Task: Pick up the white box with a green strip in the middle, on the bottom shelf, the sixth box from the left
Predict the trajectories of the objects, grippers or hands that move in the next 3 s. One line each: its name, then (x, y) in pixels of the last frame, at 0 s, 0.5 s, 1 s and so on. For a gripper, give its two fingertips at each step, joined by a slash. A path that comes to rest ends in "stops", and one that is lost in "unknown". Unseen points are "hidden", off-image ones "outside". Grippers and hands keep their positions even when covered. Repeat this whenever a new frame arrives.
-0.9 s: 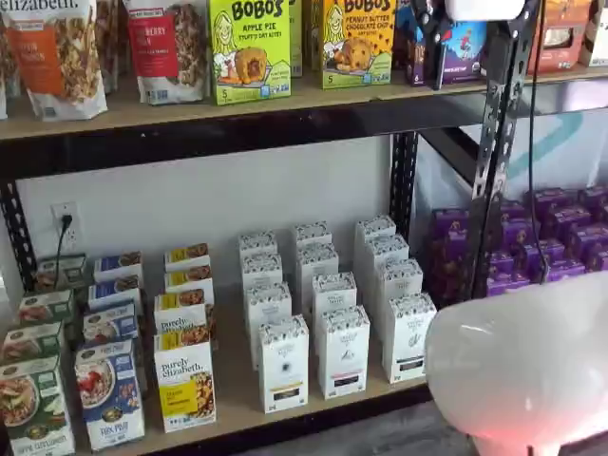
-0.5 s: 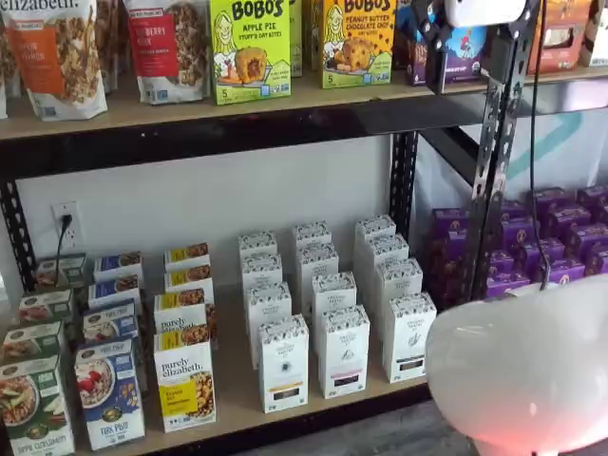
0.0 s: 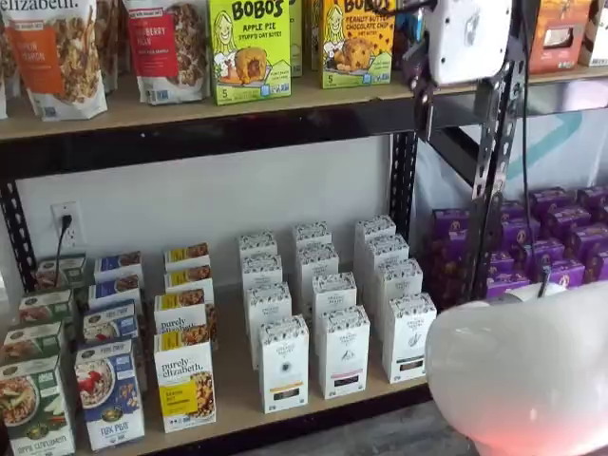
black two-finger gripper: (426, 141)/(490, 132) (414, 208)/(476, 200) (415, 256)/(473, 248) (411, 291)/(467, 283) (406, 321)/(460, 312) (406, 342)/(459, 332) (400, 347)/(453, 337)

